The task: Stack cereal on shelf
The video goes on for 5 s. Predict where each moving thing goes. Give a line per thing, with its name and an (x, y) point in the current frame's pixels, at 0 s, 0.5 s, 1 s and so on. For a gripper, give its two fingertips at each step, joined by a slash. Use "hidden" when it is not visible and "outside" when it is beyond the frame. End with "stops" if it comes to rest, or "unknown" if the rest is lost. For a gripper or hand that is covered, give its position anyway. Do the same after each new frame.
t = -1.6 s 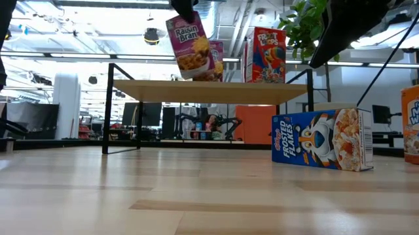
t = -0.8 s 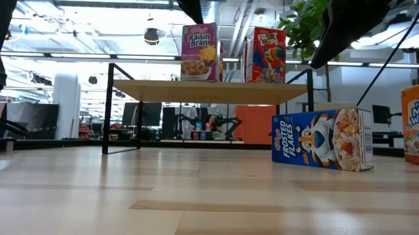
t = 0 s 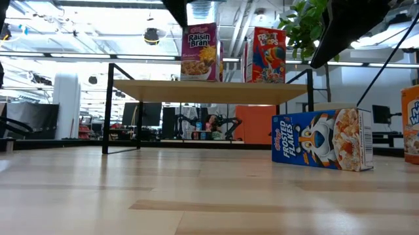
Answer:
robot's left gripper: (186, 24)/(185, 24) (210, 41)/(210, 41) (213, 45)/(213, 45) (219, 40)/(219, 40) (172, 35)/(172, 35) (184, 56)/(184, 56) (188, 58)/(188, 58) (190, 32)/(190, 32) (202, 48)/(202, 48) (202, 53)/(202, 53) (206, 19)/(205, 17)
robot's right gripper: (312, 66)/(310, 67) (315, 65)/(312, 66) (313, 64)/(311, 65) (313, 63)/(311, 64) (314, 65)/(311, 66) (311, 64)/(309, 65) (311, 64)/(309, 65) (312, 63)/(310, 65) (312, 63)/(310, 65) (314, 64)/(312, 65) (353, 87)/(351, 85)

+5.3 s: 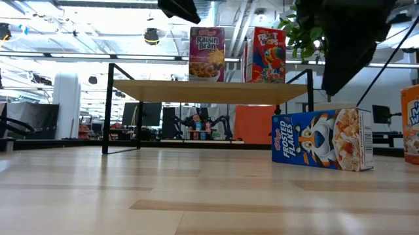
blue Frosted Flakes box: (322, 140) (322, 140) (321, 139) (308, 129) (264, 86) (224, 27) (214, 23) (206, 20) stops
robot's left gripper: (200, 19)/(196, 11) (190, 32)/(183, 19) (187, 36)/(180, 23) (189, 33)/(182, 18) outside outside (179, 5)/outside (181, 15)/outside (184, 20)/outside (184, 18)/outside (181, 17)/outside
robot's right gripper: (325, 91)/(330, 95) (326, 120)/(330, 121) (323, 123)/(330, 124) (315, 118)/(317, 119) (273, 62)/(273, 71) (239, 8)/(241, 22) (221, 2)/(223, 16) stops

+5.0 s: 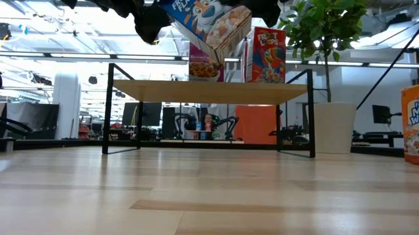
blue Frosted Flakes box: (206, 20) (206, 20) (188, 22) (171, 23) (154, 25) (156, 52) (165, 63) (167, 67) (169, 66) stops
robot's left gripper: (181, 17)/outside (180, 16)/outside (176, 20)/(169, 4) (155, 8)/outside (144, 6)/(141, 1) (147, 36)/(145, 33) (160, 50)/(157, 47) (164, 55)/(161, 51) (165, 55)/(163, 52) (166, 58)/(164, 54) (167, 61)/(164, 58)
robot's right gripper: (221, 2)/(223, 16) (221, 2)/(223, 17) (230, 4)/(231, 22) (259, 25)/(256, 42) (261, 25)/(259, 42) (259, 28)/(258, 44) (259, 30)/(257, 46) (263, 34)/(261, 49) (264, 35)/(262, 50) (266, 33)/(264, 49) (268, 34)/(264, 50)

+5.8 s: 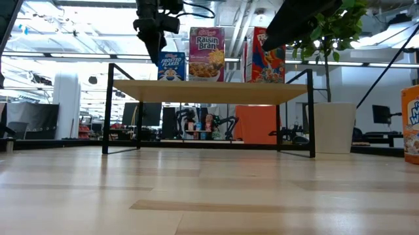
orange Mini-Wheats box: (415, 125) (415, 125) (415, 125) (415, 125) (415, 125) (415, 125) (415, 125) (414, 125) (403, 113) (357, 87) (293, 71)
robot's left gripper: (159, 66)/(155, 62) (144, 53)/(141, 45) (171, 13)/outside outside outside outside outside outside outside outside outside
robot's right gripper: (267, 34)/(264, 50) (309, 51)/(301, 61) (399, 66)/(399, 65) (415, 70)/outside outside outside outside outside outside (381, 42)/(377, 55) (314, 38)/(310, 52)

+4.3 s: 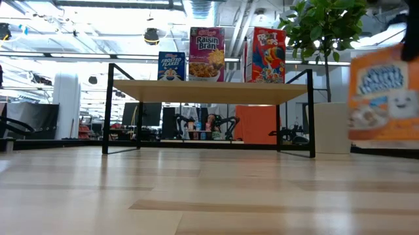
orange Mini-Wheats box: (388, 97) (310, 72) (267, 71) (255, 69) (253, 69) (247, 68) (245, 67) (243, 68) (243, 67) (210, 58) (173, 31)
robot's left gripper: outside outside (231, 0)/outside (226, 22)/outside (232, 46)/(213, 9) (237, 49)/(220, 17) (236, 49)/(217, 19) (233, 47)/(223, 31) (233, 46)/(224, 32) (219, 57)/(212, 45) outside
robot's right gripper: (407, 62)/(409, 68) (335, 37)/(331, 51) (291, 37)/(287, 51) (262, 28)/(259, 40) (258, 28)/(255, 40) (254, 25)/(252, 37) (254, 25)/(252, 37) (253, 25)/(252, 37) (254, 22)/(251, 38) (282, 20)/(276, 38) (329, 20)/(319, 33)

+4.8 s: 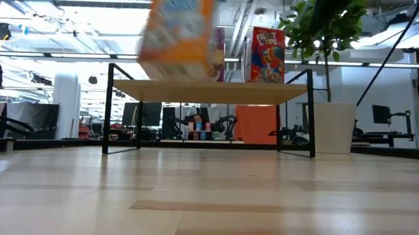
orange Mini-Wheats box: (178, 29) (166, 34) (157, 40) (163, 53) (167, 61) (168, 63) stops
robot's left gripper: (186, 13)/outside outside (153, 30)/(149, 28) (162, 49)/(159, 47) (166, 50)/(162, 47) (166, 52)/(162, 49) (165, 53)/(160, 50) (162, 42)/(157, 40) (159, 28)/(155, 17) (163, 5)/outside outside
robot's right gripper: (317, 22)/(307, 36) (323, 20)/(314, 34) (316, 21)/(309, 35) (317, 22)/(310, 35) (317, 22)/(310, 36) (317, 22)/(310, 35) (316, 22)/(310, 35) (316, 22)/(310, 35) (416, 51)/outside outside outside

